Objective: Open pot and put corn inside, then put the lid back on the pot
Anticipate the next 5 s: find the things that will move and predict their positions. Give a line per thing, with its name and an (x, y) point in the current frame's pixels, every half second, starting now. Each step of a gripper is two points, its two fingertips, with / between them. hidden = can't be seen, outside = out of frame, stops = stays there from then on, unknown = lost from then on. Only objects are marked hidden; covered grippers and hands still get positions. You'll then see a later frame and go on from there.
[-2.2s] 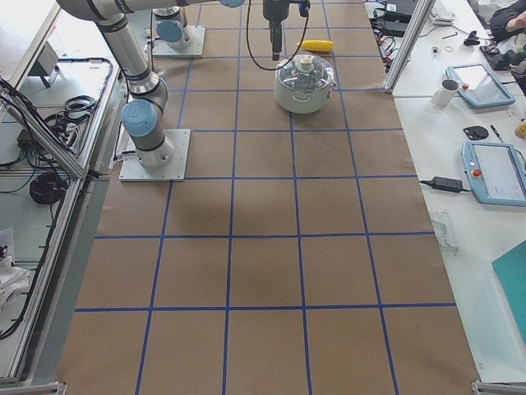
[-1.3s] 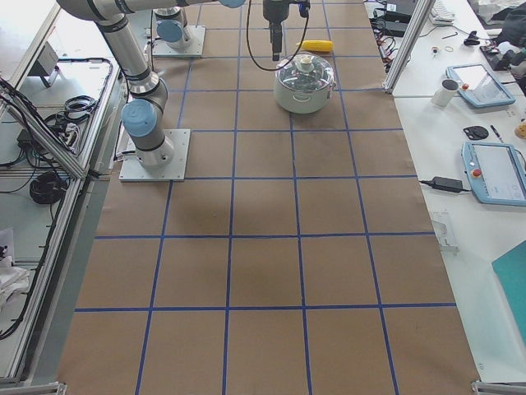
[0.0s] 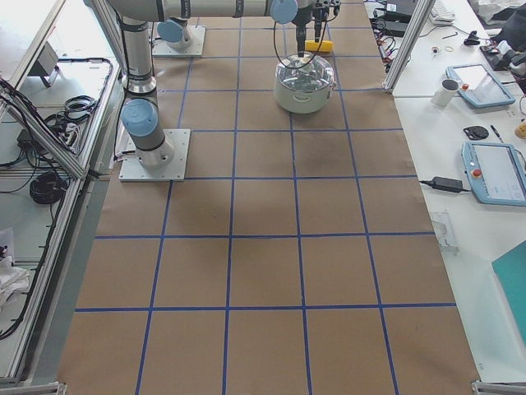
glass pot lid: (305, 72) (305, 71) (305, 71) (303, 67) (298, 55) (292, 53) (285, 59) (279, 64) stops
yellow corn cob: (316, 46) (314, 41) (313, 36) (309, 30) (303, 20) (302, 20) (305, 28) (307, 36) (307, 45) (306, 54) (306, 63)
robot's left gripper: (315, 32)/(316, 42) (316, 44)/(317, 55) (315, 46)/(316, 52) (307, 43)/(308, 44) (300, 32)/(300, 33) (301, 30)/(301, 31) (304, 34)/(305, 35) (303, 52)/(304, 53) (305, 67)/(305, 67) (302, 71)/(302, 72) (302, 71)/(302, 74)
robot's right gripper: (301, 46)/(301, 60) (307, 52)/(307, 66) (308, 59)/(309, 72) (309, 63)/(309, 70) (307, 47)/(308, 55) (291, 36)/(292, 44) (286, 45)/(287, 53) (286, 53)/(287, 62) stops

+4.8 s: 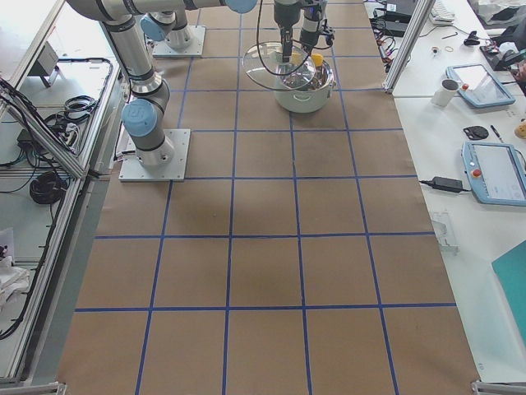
glass pot lid: (279, 66) (279, 66) (279, 67) (279, 67) (288, 63) (296, 59) (300, 63) (303, 67) (304, 69) stops
yellow corn cob: (306, 59) (306, 67) (306, 75) (306, 83) stops
robot's left gripper: (302, 72)/(302, 73) (301, 68)/(303, 76) (301, 64)/(304, 75) (304, 47)/(306, 59) (312, 12)/(315, 22) outside outside stops
robot's right gripper: (285, 54)/(286, 63) (285, 54)/(286, 63) (285, 54)/(286, 63) (285, 55)/(286, 64) (289, 58)/(290, 66) (302, 50)/(302, 58) (306, 54)/(306, 62) (308, 61)/(308, 69) (308, 64)/(309, 71) stops

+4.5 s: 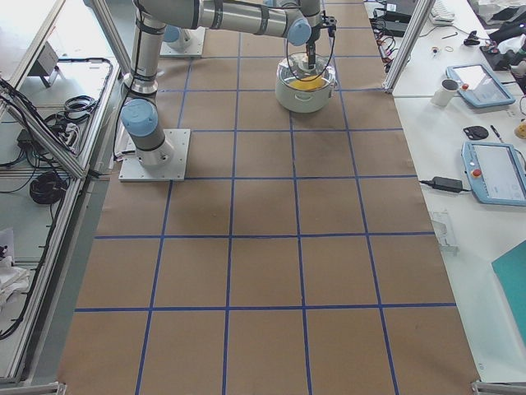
robot's right gripper: (311, 64)/(311, 71) (311, 65)/(312, 73) (310, 60)/(312, 73) (310, 54)/(312, 67) (308, 48)/(309, 62) (280, 38)/(281, 52) (273, 36)/(276, 50) stops

